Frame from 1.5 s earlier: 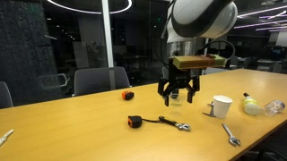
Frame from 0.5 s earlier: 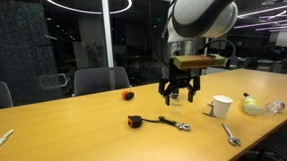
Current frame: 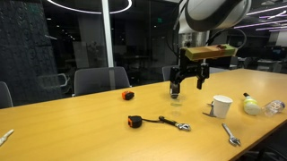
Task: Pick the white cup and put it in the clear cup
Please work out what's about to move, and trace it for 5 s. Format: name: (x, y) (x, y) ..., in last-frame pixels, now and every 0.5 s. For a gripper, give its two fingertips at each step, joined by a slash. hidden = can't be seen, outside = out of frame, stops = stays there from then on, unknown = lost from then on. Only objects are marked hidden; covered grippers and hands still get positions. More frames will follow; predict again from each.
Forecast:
gripper: (198, 88)/(179, 92) (221, 78)/(200, 80) (232, 86)/(212, 86) (223, 90)/(205, 91) (224, 93)/(208, 95) (223, 100)/(209, 103) (222, 103)/(208, 106) (223, 104)/(209, 106) (220, 106)/(212, 107) (216, 106)/(215, 107) (216, 105)/(215, 105)

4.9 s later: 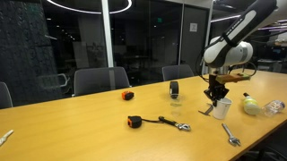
white paper cup: (222, 108) (213, 97) (205, 86) (196, 76) (185, 76) (181, 83) (179, 88) (180, 91) (179, 92) (177, 101) (177, 102)
gripper: (216, 106)/(215, 106) (215, 97)/(214, 98) (209, 84)/(208, 84) (190, 73)/(189, 73) (180, 74)/(179, 74) (176, 80)/(174, 80) (175, 86)/(173, 86) (175, 88)/(174, 88) (175, 88)/(174, 88) (177, 87)/(170, 88) (180, 84)/(166, 86)

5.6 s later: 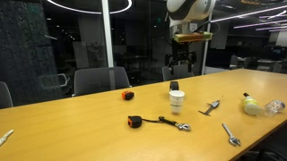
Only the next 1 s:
gripper: (189, 72)/(173, 75) (208, 69)/(190, 73) (232, 76)/(212, 81)

